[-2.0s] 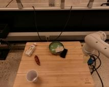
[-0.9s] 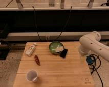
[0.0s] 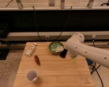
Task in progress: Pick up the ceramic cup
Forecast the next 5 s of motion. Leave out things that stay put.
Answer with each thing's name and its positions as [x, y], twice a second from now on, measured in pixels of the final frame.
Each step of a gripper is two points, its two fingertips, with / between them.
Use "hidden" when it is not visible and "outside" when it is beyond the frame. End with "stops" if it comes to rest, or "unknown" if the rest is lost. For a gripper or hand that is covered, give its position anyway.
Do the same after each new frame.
robot's right gripper: [74, 64]/[70, 52] [69, 64]/[63, 52] [67, 65]/[60, 53] [63, 65]/[55, 54] [59, 68]/[51, 58] [58, 70]/[48, 61] [55, 72]/[45, 63] [55, 71]/[44, 63] [53, 71]/[41, 65] [49, 73]/[35, 69] [46, 73]/[31, 74]

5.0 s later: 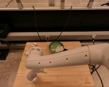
white cup: [32, 76] [32, 76] [32, 76] [32, 76] [32, 76] [32, 76] [32, 76] [34, 76] [35, 74] [34, 73] [34, 72]
robot's right gripper: [46, 73]/[31, 74] [45, 73]/[29, 75] [46, 72]/[31, 75] [47, 74]/[33, 76] [47, 75]/[33, 78] [47, 75]/[33, 78] [43, 77]/[36, 78] [40, 78]/[39, 78] [40, 74]/[40, 75] [40, 73]/[39, 73] [40, 72]/[39, 73]

